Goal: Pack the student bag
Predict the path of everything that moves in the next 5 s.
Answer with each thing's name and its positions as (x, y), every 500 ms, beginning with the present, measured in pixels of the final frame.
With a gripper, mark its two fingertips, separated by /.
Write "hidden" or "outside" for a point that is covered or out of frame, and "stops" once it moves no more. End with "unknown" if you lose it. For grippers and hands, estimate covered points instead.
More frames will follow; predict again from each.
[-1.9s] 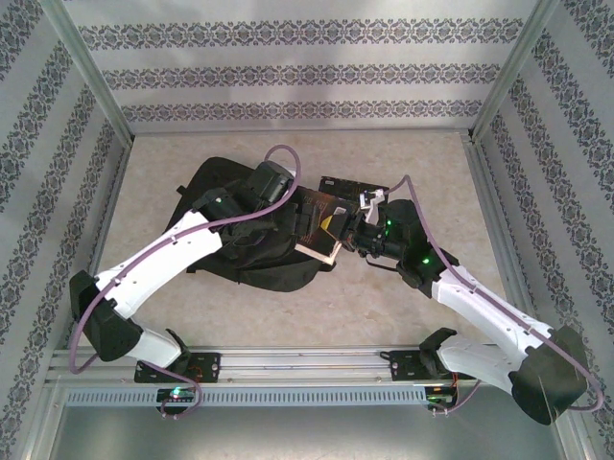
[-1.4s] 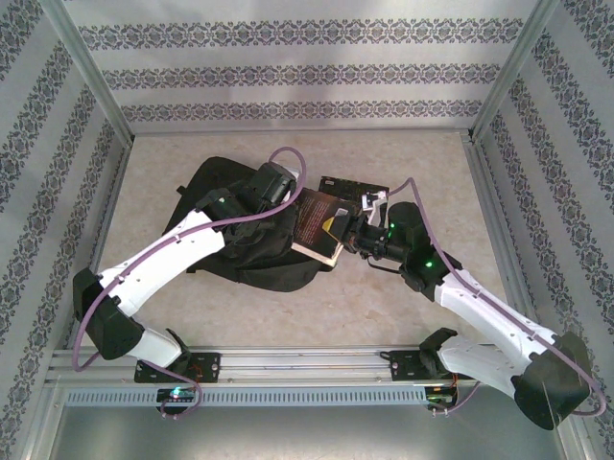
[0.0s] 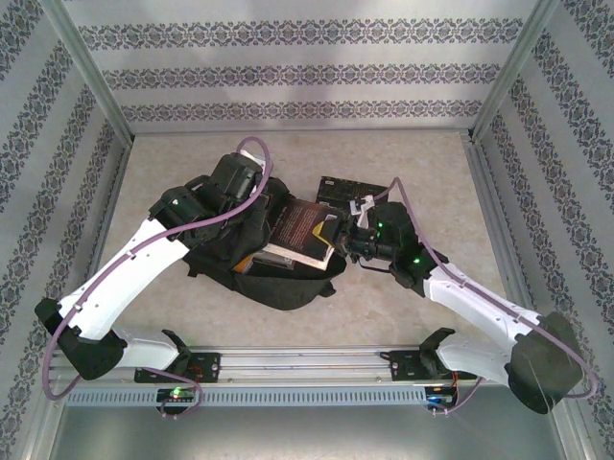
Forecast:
black backpack: (259, 241) (256, 240) (253, 238) (253, 239) (246, 235) (242, 233) (241, 233) (238, 232) (234, 231) (230, 229) (223, 225)
black paperback book: (351, 203) (351, 203) (351, 203) (351, 203) (351, 203) (352, 204) (361, 220) (365, 247) (360, 264) (356, 267) (346, 272)
robot's left gripper: (259, 198)/(260, 199) (262, 197)/(263, 197) (258, 189)/(259, 189) (241, 194)/(242, 194) (209, 208)/(210, 208) (204, 209)/(209, 207) (223, 204)/(248, 204) (287, 221)/(311, 232) (317, 267)/(338, 277) (314, 277)/(334, 291) (297, 269)/(315, 277)
robot's right gripper: (314, 232)/(315, 234) (287, 230)/(289, 231) (239, 223)/(248, 228) (263, 230)/(280, 229) (335, 198)/(338, 199) (350, 191)/(350, 191) (363, 208)/(368, 210) (366, 251)/(370, 253) (383, 225)/(402, 237) (365, 239)/(388, 252) (345, 268)/(367, 276)

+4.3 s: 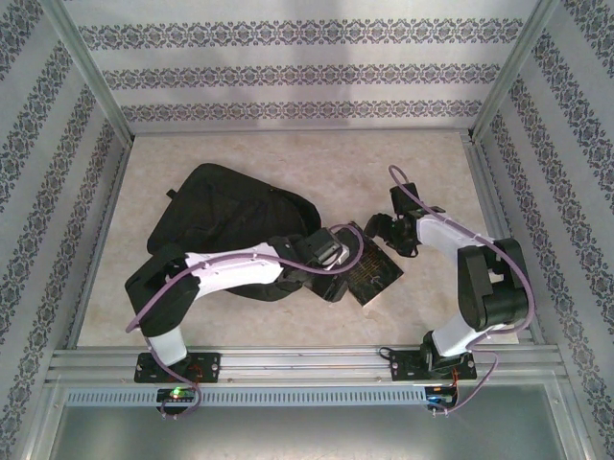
black backpack: (234, 231) (224, 226) (220, 224) stops
black paperback book: (360, 264) (350, 271) (339, 274) (339, 274) (340, 272) (340, 271) (348, 258) (335, 236) (327, 224) (327, 222) (316, 208)
robot's left gripper: (321, 279)/(339, 292) (303, 272)/(323, 282) (301, 271)/(311, 276) (310, 274)/(311, 275) (311, 275)/(312, 275) (309, 274)/(312, 276) (301, 252)/(321, 257) (290, 233)/(315, 236) (314, 223)/(323, 221) (318, 219)/(320, 219) (308, 203)/(309, 202)
robot's right gripper: (371, 233)/(394, 246) (354, 255)/(377, 266) (354, 272)/(375, 278) (347, 265)/(363, 268) (349, 259)/(358, 262) (350, 261)/(351, 262) (360, 251)/(360, 251) (351, 232)/(352, 232) (343, 221)/(343, 221) (347, 219)/(348, 220) (338, 213)/(352, 224)

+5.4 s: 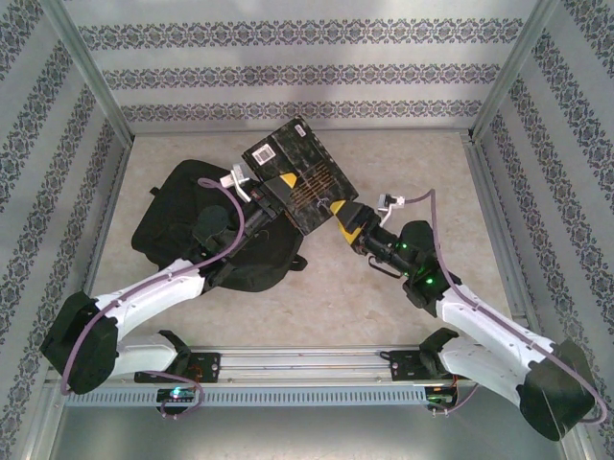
black backpack: (220, 224) (220, 224) (220, 224) (220, 224) (220, 224) (220, 224) (220, 224) (235, 231) (249, 238) stops
black paperback book: (300, 175) (298, 175) (295, 174) (301, 180) (344, 211) (379, 238) (377, 244) (359, 239) (341, 234) (309, 239) (295, 247)
robot's left gripper: (293, 178)/(294, 177) (287, 177)/(288, 175) (285, 176)/(285, 174) (286, 184)/(287, 178) (286, 197)/(307, 196) (283, 234)/(305, 246) (285, 240)/(292, 244) (286, 226)/(286, 226) (271, 200)/(272, 200) (262, 196)/(263, 197) (259, 190)/(260, 190)
robot's right gripper: (332, 206)/(337, 222) (323, 185)/(322, 191) (323, 184)/(324, 187) (329, 189)/(329, 190) (378, 228)/(381, 229) (393, 240)/(396, 242) (391, 245)/(394, 247) (389, 245)/(392, 247) (362, 235)/(365, 236) (331, 237)/(333, 238) (324, 242)/(325, 244)

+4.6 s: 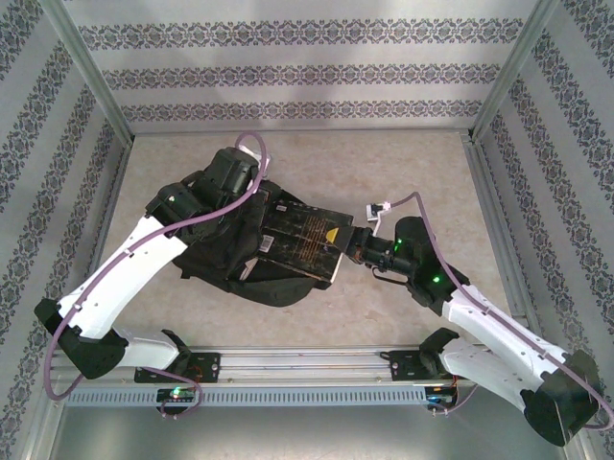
black paperback book: (302, 240) (294, 249) (272, 237) hidden hidden hidden hidden hidden hidden hidden hidden
robot's left gripper: (261, 195)/(262, 196) (260, 190)/(260, 190) (270, 192)/(271, 193) (273, 183)/(274, 183) (277, 187)/(278, 187) (276, 187)/(276, 187) (280, 189)/(280, 189) (283, 191)/(283, 191) stops
robot's right gripper: (328, 236)/(329, 237) (320, 243)/(321, 246) (291, 229)/(293, 231) (243, 221)/(246, 224) (277, 229)/(289, 235) (285, 254)/(291, 246) (267, 286)/(270, 272) (256, 279)/(259, 268) (253, 280)/(256, 270) (250, 280)/(253, 268) (249, 288)/(251, 275)

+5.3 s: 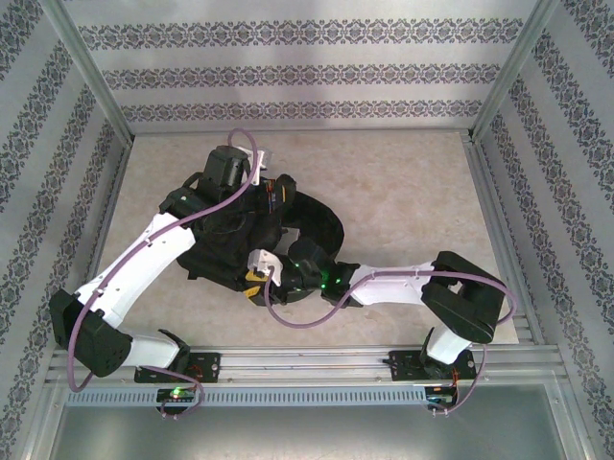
black backpack: (257, 237) (257, 237) (257, 237) (258, 234) (258, 232) (257, 232) (257, 230) (258, 226) (258, 225) (262, 223) (269, 220)
robot's left gripper: (282, 193)/(283, 193) (283, 194)/(284, 194) (282, 196)/(284, 196) (228, 206)/(250, 195) (209, 269)/(224, 249) (212, 281)/(220, 266) (220, 263)/(222, 259) (223, 258)/(223, 257) (222, 257)/(222, 256) (221, 252)/(222, 251) (225, 223)/(242, 211)
robot's right gripper: (245, 293)/(248, 279) (243, 296)/(246, 280) (245, 282)/(245, 282) (254, 275)/(254, 275) (256, 274)/(256, 274) (259, 273)/(259, 273) (258, 270)/(258, 270) (272, 268)/(272, 268) (293, 264)/(293, 264) (322, 255)/(322, 255) (282, 271)/(282, 271)

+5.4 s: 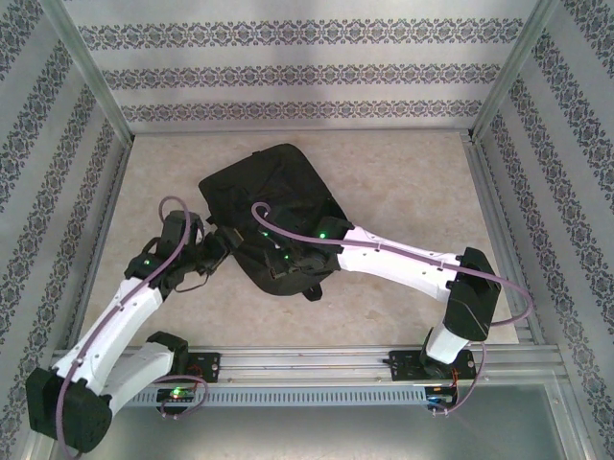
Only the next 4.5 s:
robot's left gripper: (226, 254)/(240, 240) (238, 268)/(247, 255) (247, 270)/(255, 258) (252, 268)/(252, 268) (249, 274)/(249, 273) (247, 274)/(247, 273) (241, 273)/(242, 273) (234, 277)/(234, 277) (231, 271)/(231, 271) (206, 241)/(219, 234)
robot's right gripper: (275, 263)/(275, 263) (275, 264)/(275, 264) (275, 265)/(275, 265) (278, 276)/(278, 276) (296, 283)/(296, 283) (311, 274)/(311, 274) (302, 281)/(302, 281) (298, 287)/(298, 287) (318, 271)/(318, 271) (279, 266)/(279, 266)

